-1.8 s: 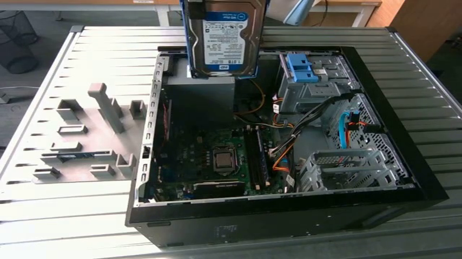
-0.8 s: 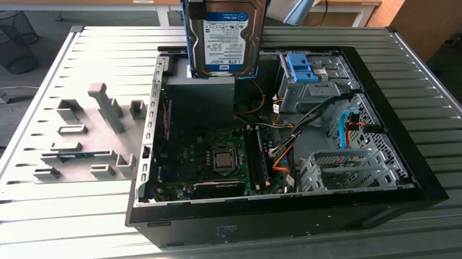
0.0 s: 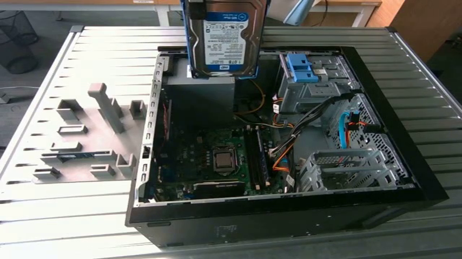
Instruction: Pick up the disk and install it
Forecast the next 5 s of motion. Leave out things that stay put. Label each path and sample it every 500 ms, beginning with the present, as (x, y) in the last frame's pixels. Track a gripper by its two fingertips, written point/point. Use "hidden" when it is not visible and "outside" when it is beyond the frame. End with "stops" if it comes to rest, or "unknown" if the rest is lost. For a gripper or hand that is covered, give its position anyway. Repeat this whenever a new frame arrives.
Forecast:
hard drive in blue caddy: (225, 35) (227, 38) (230, 41) (237, 42) (238, 43) (238, 44) (240, 46) (241, 48) (241, 50) (243, 60) (252, 64)
black two-finger gripper: (198, 18)/(199, 11) (199, 22)/(201, 14) (202, 26)/(204, 18) (210, 27)/(211, 19) (212, 27)/(212, 19) (212, 28)/(213, 20) (212, 30)/(213, 22) (212, 33)/(213, 24) (213, 36)/(214, 27) (213, 47)/(214, 38) (223, 53)/(223, 43)

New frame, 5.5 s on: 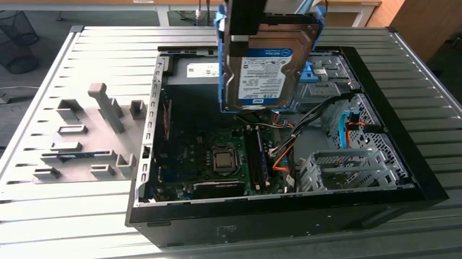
hard drive in blue caddy: (266, 65) (273, 67) (278, 73) (281, 83) (288, 91) (298, 95) (318, 96) (328, 99) (332, 104) (342, 107) (351, 110)
black two-finger gripper: (238, 55)/(238, 45) (246, 57)/(245, 46) (250, 64)/(250, 53) (253, 75)/(252, 63) (259, 84)/(258, 71) (269, 89)/(268, 76) (292, 90)/(289, 77) (304, 94)/(301, 81) (308, 99)/(305, 86) (320, 102)/(316, 88) (332, 105)/(327, 91)

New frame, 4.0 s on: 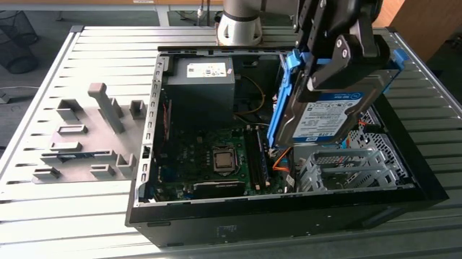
hard drive in blue caddy: (332, 104) (342, 107) (351, 110) (360, 113) (367, 115) (373, 118) (378, 120) (381, 122) (381, 122) (381, 124) (380, 127)
black two-finger gripper: (308, 99)/(305, 86) (320, 102)/(316, 88) (332, 105)/(327, 91) (343, 108)/(339, 94) (352, 111)/(346, 97) (359, 114)/(353, 100) (367, 117)/(360, 102) (370, 120)/(364, 105) (370, 121)/(364, 106) (371, 123)/(364, 108) (371, 125)/(365, 110)

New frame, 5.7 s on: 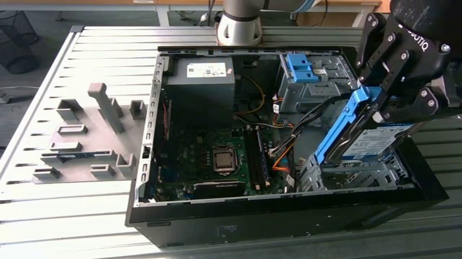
hard drive in blue caddy: (378, 129) (377, 130) (375, 132) (372, 135) (369, 138) (365, 141) (359, 147) (350, 157) (341, 166) stops
black two-finger gripper: (370, 128)/(363, 113) (369, 129)/(362, 114) (367, 132)/(361, 117) (364, 135)/(358, 120) (361, 139)/(355, 124) (358, 142)/(353, 128) (355, 146)/(351, 132) (354, 148)/(350, 138) (353, 151)/(349, 143) (349, 152)/(346, 146) (346, 152)/(343, 147)

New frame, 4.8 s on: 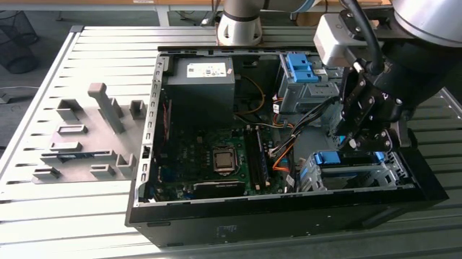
black two-finger gripper: (347, 153)/(344, 147) (344, 152)/(341, 147) (342, 152)/(339, 148) (342, 152)/(339, 148) (342, 152)/(339, 148) (344, 153)/(341, 148) (356, 152)/(353, 148) (369, 152)/(365, 147) (372, 150)/(368, 146) (374, 147)/(371, 143) (375, 143)/(372, 138)

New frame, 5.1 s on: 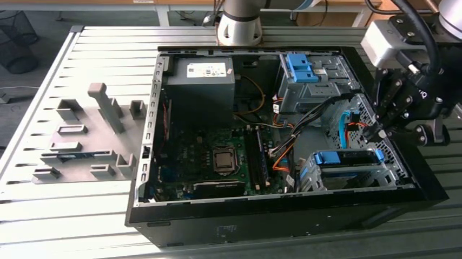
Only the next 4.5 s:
black two-finger gripper: (375, 142)/(372, 137) (376, 138)/(373, 134) (378, 134)/(374, 130) (378, 131)/(374, 127) (376, 130)/(373, 125) (375, 129)/(371, 125) (372, 130)/(368, 126) (369, 133)/(366, 128) (367, 135)/(364, 131) (366, 135)/(362, 130)

